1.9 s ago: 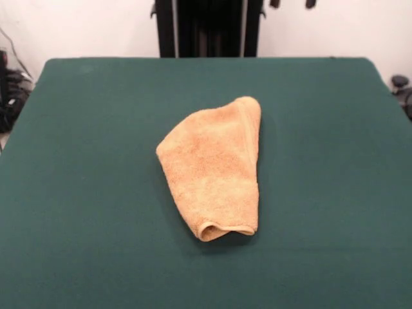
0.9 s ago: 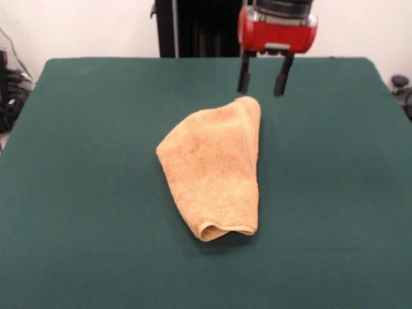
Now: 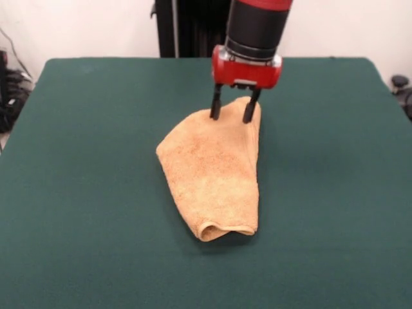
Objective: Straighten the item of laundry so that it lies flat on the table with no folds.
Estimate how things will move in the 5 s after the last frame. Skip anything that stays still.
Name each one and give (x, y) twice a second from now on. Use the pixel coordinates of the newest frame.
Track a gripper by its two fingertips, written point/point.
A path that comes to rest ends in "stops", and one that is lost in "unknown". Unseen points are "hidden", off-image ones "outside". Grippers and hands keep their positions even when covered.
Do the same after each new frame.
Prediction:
orange towel: (216, 166) (214, 167) (210, 165) (211, 166) (211, 165) (236, 144) (253, 131) (274, 109) (299, 89) (333, 73) (373, 87)
gripper: (244, 125)/(221, 122) (238, 138)/(215, 135) (232, 147)/(209, 144) (220, 147)/(220, 147) (224, 140)/(224, 140) (268, 107)/(268, 107) (281, 88)/(281, 88) (302, 72)/(302, 72) (326, 48)/(326, 48) (365, 31)/(365, 31) outside

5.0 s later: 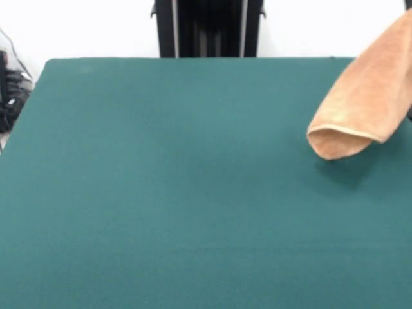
orange towel: (373, 87) (380, 82) (361, 86) (333, 96) (281, 105) (247, 114) (230, 120) stops
gripper: outside outside (383, 20)/(383, 20) (311, 41)/(311, 41) (231, 74)/(231, 74) (202, 95)/(202, 95) (186, 109)/(166, 109) (201, 112)/(178, 112) (199, 111)/(176, 110) (207, 100)/(184, 100) (211, 96)/(189, 96)

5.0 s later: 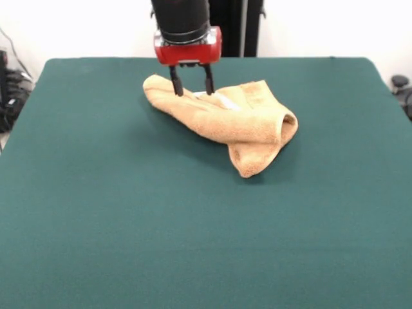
orange towel: (230, 120) (230, 120) (230, 120) (230, 119) (230, 118) (230, 118) (230, 118) (230, 118) (240, 111) (267, 93) (302, 73)
gripper: (211, 96)/(189, 96) (211, 104)/(190, 105) (225, 111)/(205, 113) (242, 104)/(223, 107) (256, 91)/(237, 96) (261, 105)/(242, 110) (245, 110)/(245, 110) (241, 108)/(241, 108) (246, 80)/(246, 80) (290, 26)/(290, 26) outside

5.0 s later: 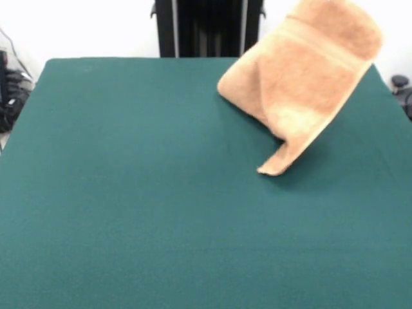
orange towel: (302, 73) (330, 64) (346, 56) (363, 47) (360, 54) (340, 73) (290, 112) (248, 124) (221, 126) (212, 132) (210, 135)
gripper: outside outside outside outside outside outside (261, 33)/(261, 33) (191, 66)/(191, 66) (148, 85)/(148, 85) (127, 102)/(127, 102) (135, 112)/(119, 108)

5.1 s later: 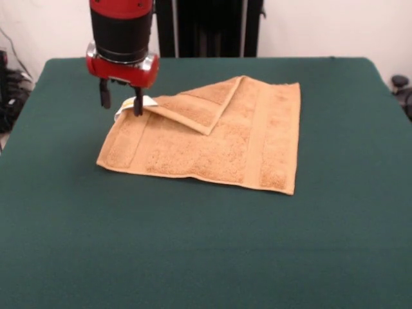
gripper: (138, 115)/(116, 109) (147, 114)/(123, 108) (177, 115)/(152, 110) (196, 121)/(173, 117) (196, 127)/(174, 123) (196, 129)/(175, 125) (194, 131)/(174, 126) stops

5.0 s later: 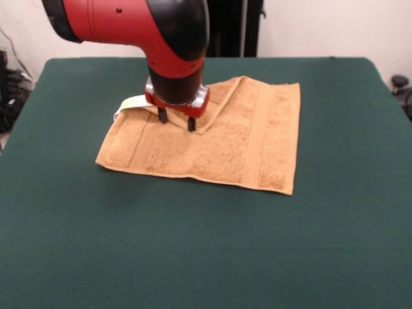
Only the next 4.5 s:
orange towel: (209, 135) (207, 133) (207, 132) (207, 132) (207, 132) (206, 130) (203, 128) (195, 123) (182, 118) (171, 113)
gripper: (192, 131)/(172, 124) (180, 122)/(162, 115) (181, 121)/(162, 113) (181, 121)/(162, 114) (181, 120)/(163, 112) (181, 118)/(163, 110) (178, 106)/(160, 100) (163, 97)/(145, 95) (150, 91)/(132, 89) (142, 88)/(124, 86)

